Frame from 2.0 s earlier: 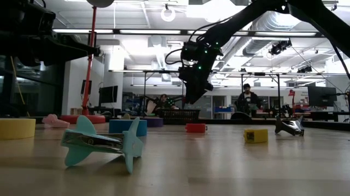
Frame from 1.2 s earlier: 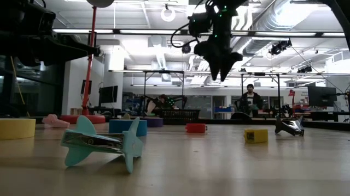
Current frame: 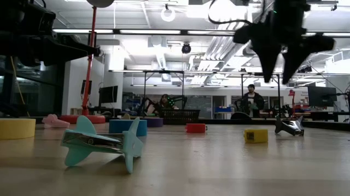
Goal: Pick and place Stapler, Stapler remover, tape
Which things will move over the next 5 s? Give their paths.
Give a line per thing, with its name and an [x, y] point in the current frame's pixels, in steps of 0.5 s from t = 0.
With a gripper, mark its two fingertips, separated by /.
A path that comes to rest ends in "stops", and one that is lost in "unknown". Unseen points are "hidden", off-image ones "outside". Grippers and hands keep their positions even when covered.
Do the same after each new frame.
black staple remover: [289, 126] [289, 126] [289, 126] [289, 126] [289, 125] [288, 123] [275, 109] [217, 68] [187, 43] [176, 31] [167, 21]
robot's left gripper: [96, 53]/[86, 56] [96, 53]/[86, 56] [96, 53]/[86, 56] [96, 53]/[86, 56] [96, 53]/[86, 56] [96, 53]/[86, 56] [96, 52]/[85, 51] [94, 27]/[83, 17] [98, 14]/outside [109, 22]/[103, 3] [149, 14]/[143, 1]
robot's right gripper: [271, 84]/[286, 85] [290, 110]/[309, 113] [282, 120]/[314, 126] [276, 132]/[307, 136] [287, 138]/[309, 139] [297, 138]/[306, 138] [270, 116]/[276, 117] [210, 71]/[214, 74] [188, 49]/[190, 53] [170, 27]/[170, 32] [165, 25]/[166, 29]

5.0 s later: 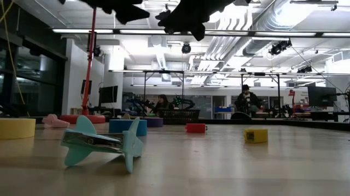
black staple remover: [167, 21] [168, 24] [171, 30] [170, 28] [172, 32] [173, 34] [172, 34] [166, 39] [108, 45] hidden hidden
robot's left gripper: [149, 14]/[143, 1] [163, 17]/[154, 9] [168, 22]/[162, 13] [168, 31]/[165, 23] [170, 29]/[169, 22] [169, 32]/[168, 27] [168, 32]/[168, 30] [166, 34]/[165, 32] [115, 42]/[111, 38] [35, 16]/[26, 8] outside
robot's right gripper: [165, 25]/[166, 29] [167, 30]/[167, 32] [169, 36]/[169, 38] [167, 34]/[167, 35] [169, 37]/[169, 39] [170, 39]/[170, 41] [170, 39]/[170, 40] [176, 47]/[178, 51] [192, 58]/[194, 61] stops

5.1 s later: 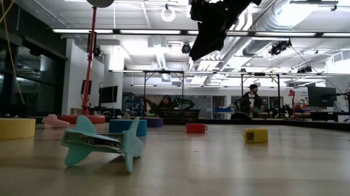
robot's left gripper: outside outside outside outside outside outside [0, 46]/outside [47, 80]/[39, 76] [62, 106]/[52, 103] [61, 120]/[49, 120] [53, 124]/[40, 124]
robot's right gripper: [191, 56]/[193, 60] [191, 56]/[194, 60] [191, 56]/[194, 61] [191, 57]/[195, 61] [192, 57]/[195, 61] [192, 57]/[195, 61] [194, 59]/[197, 63] [195, 59]/[198, 64] stops

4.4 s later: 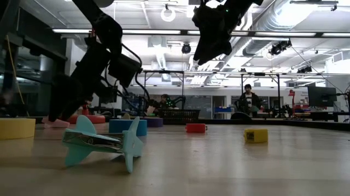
pink mini stapler: [55, 122] [55, 122] [55, 122] [49, 109] [38, 87] [27, 66] [5, 42] hidden hidden hidden hidden
robot's left gripper: [62, 119]/[51, 118] [54, 124]/[41, 124] [47, 124]/[39, 123] [45, 124]/[41, 123] [44, 111]/[40, 110] [26, 74]/[20, 69] outside outside outside outside outside

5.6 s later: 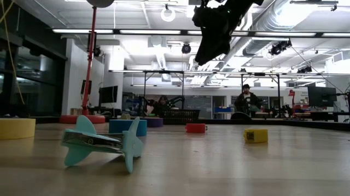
red mini stapler: [196, 128] [196, 128] [196, 128] [196, 128] [196, 128] [196, 128] [196, 128] [196, 128] [198, 123] [203, 109] [198, 88]
robot's left gripper: outside outside outside outside [17, 47]/outside [32, 48]/[15, 39] [38, 47]/[24, 39] [38, 47]/[24, 39] [38, 47]/[23, 39] [50, 48]/[43, 41] [92, 54]/[92, 51]
robot's right gripper: [197, 61]/[200, 65] [197, 61]/[200, 65] [195, 59]/[198, 64] [189, 59]/[191, 63] [172, 59]/[173, 64] [190, 86]/[188, 90] [201, 115]/[193, 115] [207, 134]/[199, 132] [206, 134]/[202, 133] [210, 117]/[208, 117] [199, 90]/[199, 91]

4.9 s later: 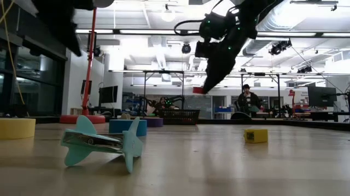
red mini stapler: [200, 90] [187, 77] [188, 98] [189, 105] hidden hidden hidden hidden hidden hidden hidden
robot's left gripper: [83, 53]/[82, 49] [119, 54]/[119, 54] [123, 55]/[123, 55] [123, 55]/[124, 56] [124, 55]/[124, 55] [125, 55]/[126, 53] [123, 56]/[126, 54] [119, 59]/[121, 57] [118, 60]/[118, 57] [119, 59]/[118, 56] [116, 61]/[113, 59]
robot's right gripper: [203, 93]/[203, 93] [186, 78]/[188, 79] [186, 98]/[189, 99] [187, 104]/[190, 106] [185, 102]/[192, 107] [187, 87]/[192, 94] [196, 78]/[198, 85] [207, 72]/[210, 79] [229, 84]/[235, 89] [257, 91]/[255, 97] [258, 104]/[240, 104]

